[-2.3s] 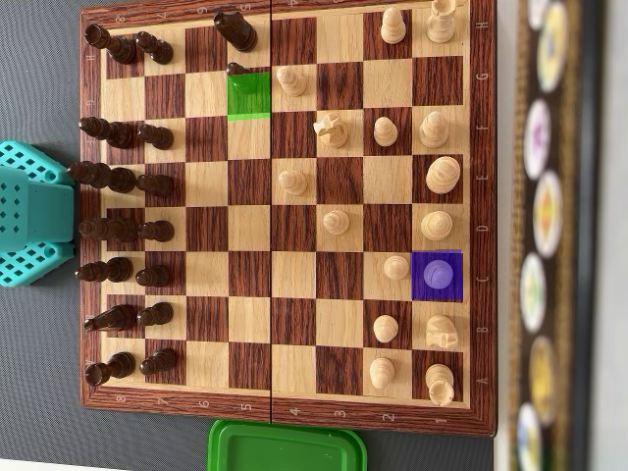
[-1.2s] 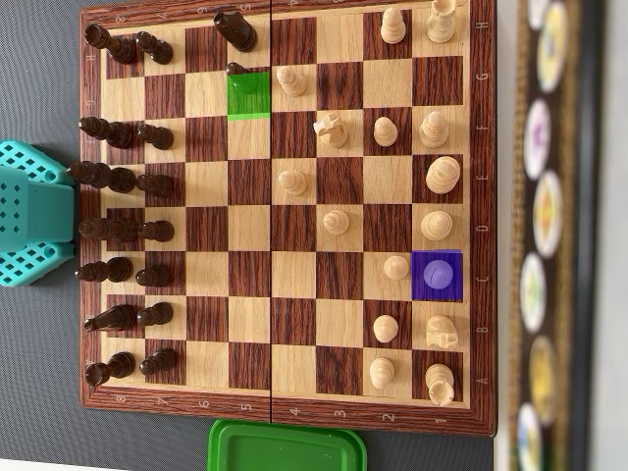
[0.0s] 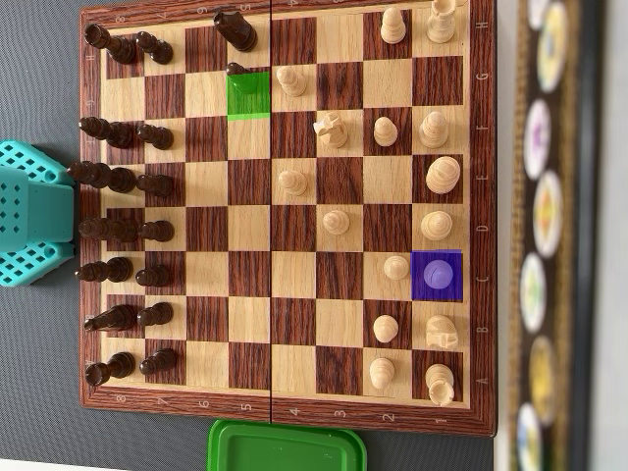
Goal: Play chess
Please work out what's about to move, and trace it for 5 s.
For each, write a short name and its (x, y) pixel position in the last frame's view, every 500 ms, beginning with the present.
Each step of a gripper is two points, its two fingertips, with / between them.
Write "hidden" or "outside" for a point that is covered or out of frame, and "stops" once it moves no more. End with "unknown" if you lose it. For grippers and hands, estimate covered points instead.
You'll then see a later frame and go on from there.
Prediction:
gripper: outside outside outside outside outside outside outside outside outside (32, 88)/(34, 112) (89, 51)/(94, 70)

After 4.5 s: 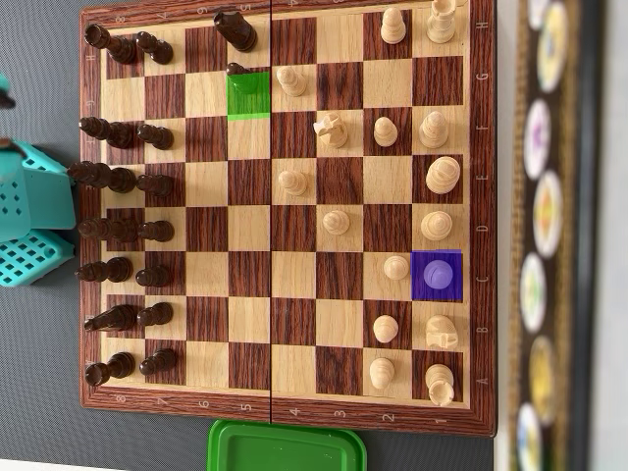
gripper: (35, 84)/(38, 107) (93, 43)/(98, 62) (142, 27)/(148, 42) (196, 39)/(200, 54) (237, 35)/(241, 49) (249, 50)/(253, 64) (250, 50)/(253, 64) (250, 52)/(253, 65) (260, 51)/(263, 64) (257, 48)/(261, 61) (263, 47)/(267, 60)

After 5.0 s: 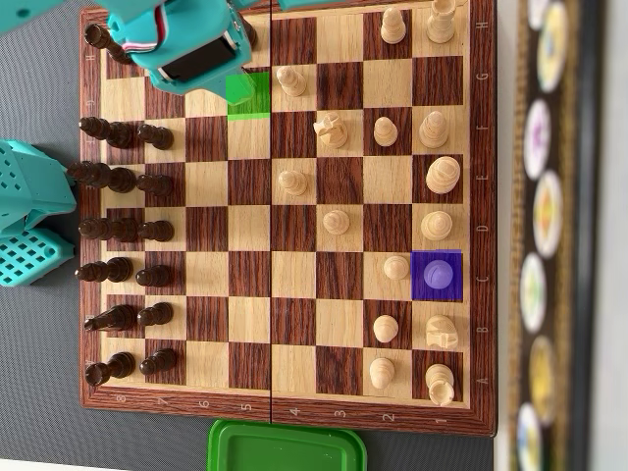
black pawn: (243, 79) (238, 83) (233, 88) (228, 92) (217, 173) (218, 303) (220, 433) (250, 454) (264, 465) hidden hidden
gripper: (263, 47)/(267, 60) (261, 52)/(264, 64) (260, 51)/(261, 54) (254, 66)/(255, 69) (235, 153)/(235, 157) (210, 334)/(208, 338) (241, 429)/(240, 432) (270, 463)/(269, 467) outside outside outside

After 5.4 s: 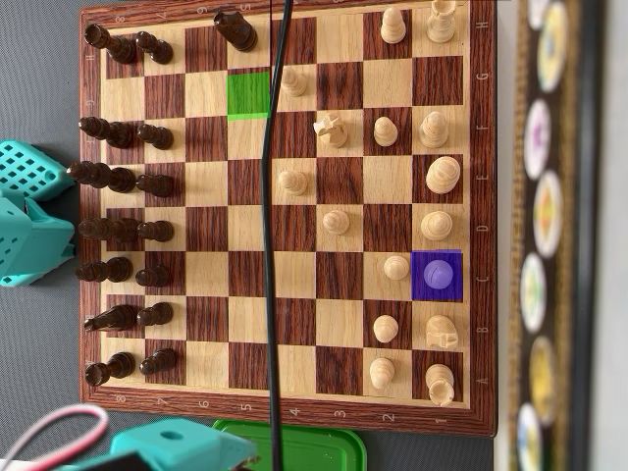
gripper: (272, 463)/(272, 463) (316, 332)/(316, 332) (369, 224)/(369, 224) (431, 220)/(431, 220) (445, 245)/(444, 261) (461, 251)/(460, 267) (472, 256)/(471, 272) (478, 266)/(476, 281) (480, 268)/(478, 283) (480, 268)/(478, 283) (479, 268)/(479, 274)

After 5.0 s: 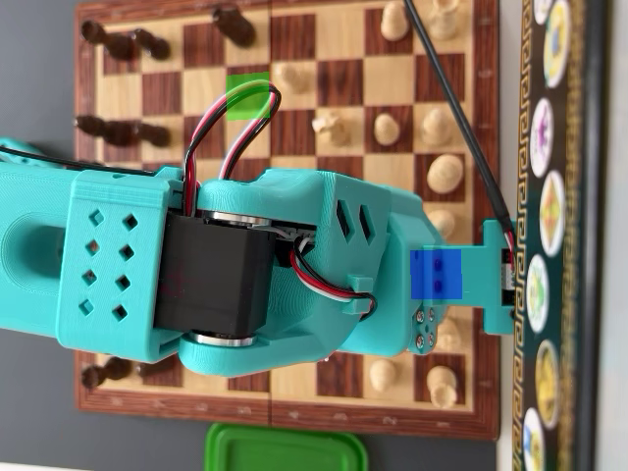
white bishop: hidden hidden hidden hidden hidden hidden hidden (249, 179) (242, 132) (228, 95) (218, 78)
gripper: (479, 268)/(479, 274) (479, 268)/(479, 274) (486, 271)/(485, 278) (449, 278)/(448, 285) (403, 268)/(402, 276) (338, 232)/(338, 240) (304, 204)/(303, 211) (263, 168)/(263, 174) (249, 98)/(250, 104) (236, 69)/(238, 75) (227, 43)/(229, 49)

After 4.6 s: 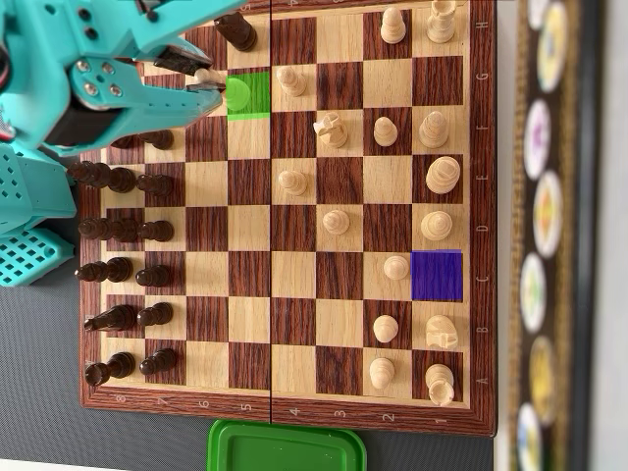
white bishop: (225, 88) (217, 76) (226, 76) (238, 69) (242, 75) (241, 80) stops
gripper: (234, 61)/(235, 67) (228, 45)/(230, 51) (240, 42)/(242, 47) (255, 35)/(257, 41) (256, 44)/(258, 50) (254, 53)/(256, 59) (254, 55)/(257, 65) (254, 54)/(258, 66) (251, 40)/(255, 52) (257, 31)/(261, 46) (241, 150)/(241, 168)

